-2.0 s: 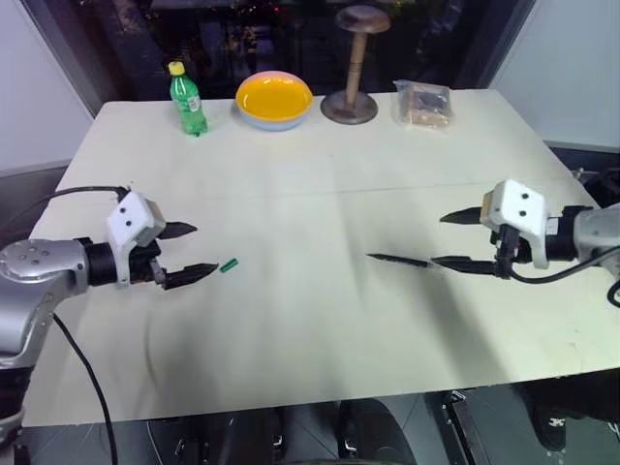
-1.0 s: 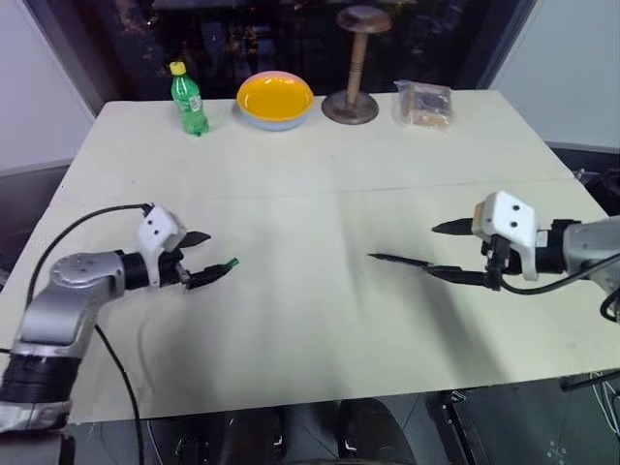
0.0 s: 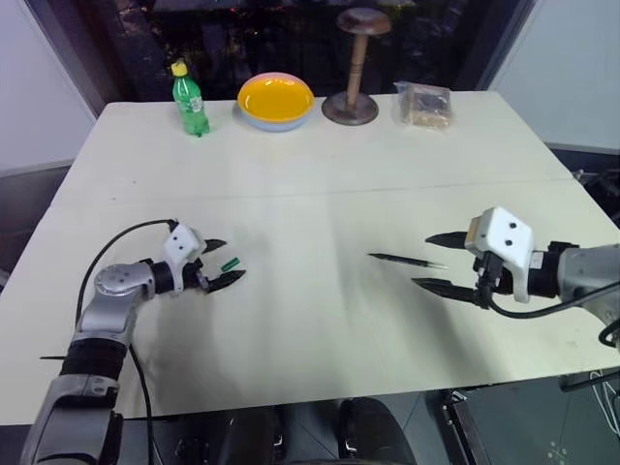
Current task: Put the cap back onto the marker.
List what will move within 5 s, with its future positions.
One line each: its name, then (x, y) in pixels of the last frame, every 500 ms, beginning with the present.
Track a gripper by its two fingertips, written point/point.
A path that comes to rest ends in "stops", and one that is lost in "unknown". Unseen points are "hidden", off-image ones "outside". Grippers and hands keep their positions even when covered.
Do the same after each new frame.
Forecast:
green marker cap: (229, 265) (238, 255) (247, 245) (257, 231) (255, 239) (252, 241) (253, 241) (280, 239) (295, 238) (301, 241) (305, 242)
black marker: (407, 261) (407, 261) (407, 261) (407, 261) (407, 261) (407, 261) (408, 259) (391, 244) (371, 245) (362, 242) (356, 243)
left gripper: (228, 242)/(246, 271) (239, 239)/(252, 260) (251, 235)/(258, 248) (263, 227)/(265, 233) (261, 234)/(263, 242) (258, 236)/(261, 244) (259, 237)/(262, 245) (287, 235)/(288, 243) (302, 235)/(303, 243) (308, 239)/(308, 246) (312, 240)/(313, 248)
right gripper: (424, 240)/(411, 280) (422, 237)/(408, 275) (419, 235)/(405, 270) (414, 233)/(400, 265) (402, 242)/(393, 271) (403, 243)/(394, 270) (400, 255)/(398, 261) (385, 241)/(384, 247) (365, 242)/(364, 248) (358, 240)/(357, 246) (353, 240)/(353, 246)

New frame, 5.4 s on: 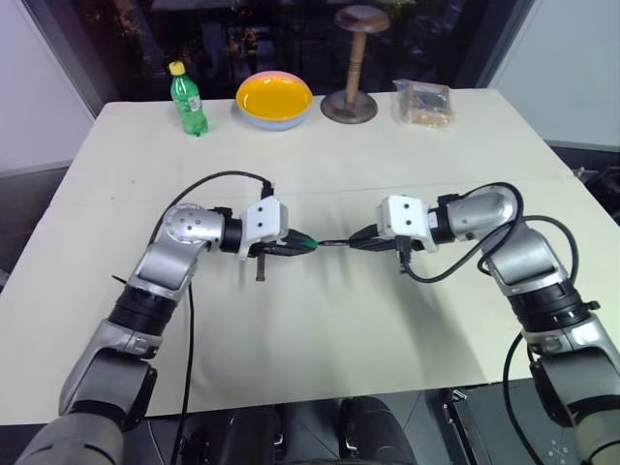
left gripper: (316, 241)/(316, 249) (317, 240)/(318, 248) (319, 239)/(319, 247) (318, 244)/(317, 252) (317, 243)/(316, 251) (314, 239)/(314, 247) (311, 240)/(311, 248) (313, 240)/(313, 248) (316, 239)/(315, 247) (319, 238)/(319, 249) (324, 236)/(327, 259)
right gripper: (349, 240)/(349, 246) (348, 240)/(348, 247) (347, 240)/(347, 247) (346, 245)/(345, 252) (344, 244)/(344, 251) (341, 240)/(340, 247) (338, 241)/(337, 248) (339, 240)/(339, 247) (341, 239)/(341, 246) (338, 238)/(338, 245) (336, 242)/(336, 249)

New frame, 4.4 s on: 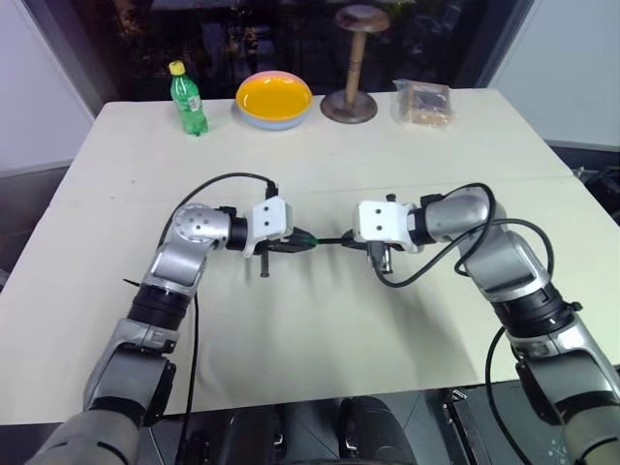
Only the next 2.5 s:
green marker cap: (309, 241) (294, 250) (357, 238) (420, 226) (475, 225) (499, 239)
black marker: (341, 240) (328, 246) (386, 243) (443, 240) (494, 245) (516, 262)
left gripper: (317, 238)/(316, 246) (327, 237)/(329, 260) (309, 228)/(317, 255) (291, 219)/(305, 250) (283, 199)/(304, 234) (282, 171)/(302, 214)
right gripper: (341, 237)/(341, 244) (324, 243)/(325, 250) (383, 240)/(382, 246) (443, 236)/(439, 242) (496, 241)/(490, 246) (516, 256)/(511, 260)

